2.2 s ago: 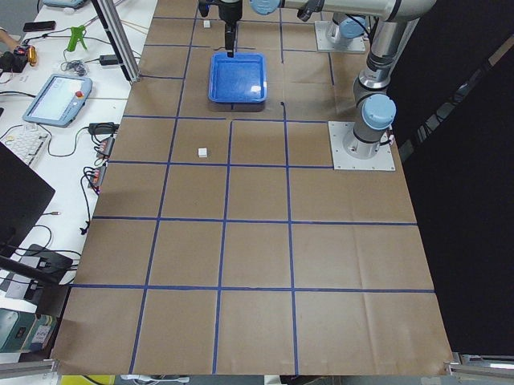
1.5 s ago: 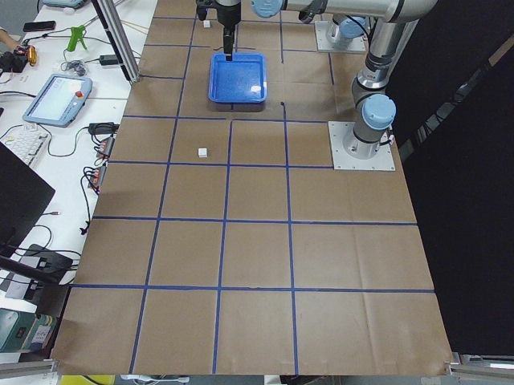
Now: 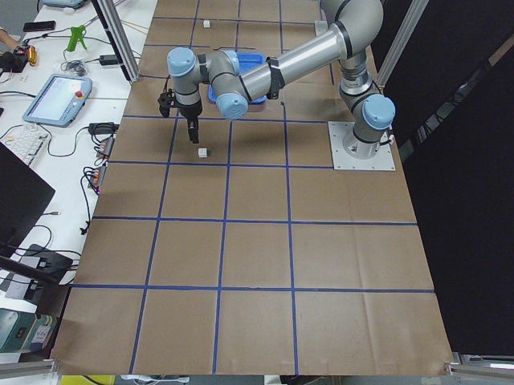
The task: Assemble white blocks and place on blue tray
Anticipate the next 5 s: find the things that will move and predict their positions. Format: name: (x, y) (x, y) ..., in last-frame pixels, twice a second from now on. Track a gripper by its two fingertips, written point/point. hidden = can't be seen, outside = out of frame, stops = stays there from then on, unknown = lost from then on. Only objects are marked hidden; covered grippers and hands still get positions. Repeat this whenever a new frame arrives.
white block: (202, 152) (202, 152) (202, 152) (203, 152) (202, 146) (201, 139) (206, 104) (223, 74) (231, 75) (237, 80) (237, 81)
robot's left gripper: (194, 143)/(194, 125) (194, 151)/(194, 134) (199, 158)/(199, 142) (201, 158)/(202, 145) (201, 154)/(202, 147) (199, 125)/(202, 120) (208, 86)/(214, 82) (221, 72)/(228, 71) (233, 76)/(240, 76) (236, 82)/(243, 81) (230, 79)/(246, 79)
robot's right gripper: outside outside outside outside (214, 8)/(198, 7) (215, 18)/(200, 18) (216, 22)/(201, 23) (217, 24)/(201, 25) (216, 26)/(203, 26) (213, 27)/(206, 27) (212, 25)/(206, 25)

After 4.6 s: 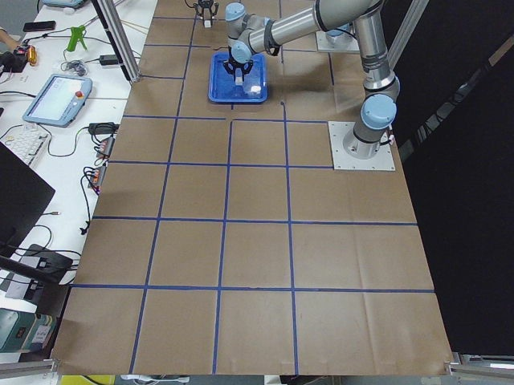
white block: (207, 23) (206, 18) (208, 15) (216, 19) (223, 26) (226, 45) (229, 59) (231, 67) (233, 70) (234, 73) (235, 75)
robot's left gripper: (236, 82)/(243, 81) (229, 78)/(246, 78) (227, 70)/(246, 69) (235, 62)/(255, 57) (239, 61)/(256, 51) (245, 62)/(253, 48) (249, 62)/(252, 46) stops
robot's right gripper: (212, 27)/(206, 27) (211, 24)/(205, 24) (211, 16)/(205, 16) (220, 16)/(214, 16) (229, 32)/(223, 32) (231, 49)/(225, 48) (235, 62)/(228, 60) (237, 72)/(231, 71) (239, 76)/(233, 75) stops

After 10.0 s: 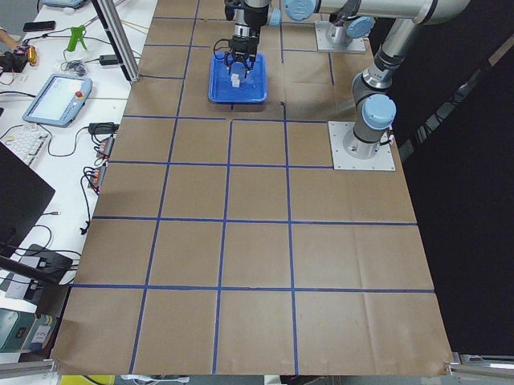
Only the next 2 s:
robot's right gripper: (245, 80)/(232, 78) (247, 74)/(230, 70) (246, 52)/(232, 46) (249, 29)/(241, 21) outside

